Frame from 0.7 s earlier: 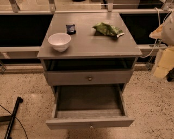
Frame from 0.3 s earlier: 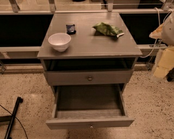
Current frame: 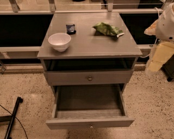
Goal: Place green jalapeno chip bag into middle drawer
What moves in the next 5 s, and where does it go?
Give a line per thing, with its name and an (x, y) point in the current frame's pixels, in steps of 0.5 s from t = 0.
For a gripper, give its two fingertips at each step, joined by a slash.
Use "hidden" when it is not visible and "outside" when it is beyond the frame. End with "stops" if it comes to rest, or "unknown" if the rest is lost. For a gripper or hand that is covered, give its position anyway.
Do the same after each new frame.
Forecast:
robot gripper with yellow fingers: (148, 74)/(145, 33) (121, 56)/(120, 24) (105, 45)/(110, 17) (109, 37)/(123, 14) (110, 35)/(126, 14) (107, 35)/(124, 16) (104, 36)/(120, 20) (102, 35)/(117, 23) (107, 31)/(115, 25) (111, 28)/(113, 26) (113, 27)/(114, 26)

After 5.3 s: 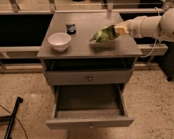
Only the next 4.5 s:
green jalapeno chip bag: (105, 34) (105, 51) (105, 67) (105, 78) (105, 78) (111, 84) (111, 96) (110, 105) (110, 105) (111, 106)
robot gripper with yellow fingers: (114, 28)/(115, 26) (114, 44)/(115, 42) (113, 60)/(114, 58) (113, 71)/(114, 69) (113, 71)/(114, 69) (116, 80)/(118, 78) (117, 93)/(118, 91) (117, 100)/(118, 98) (117, 100)/(118, 98) (115, 100)/(117, 97)

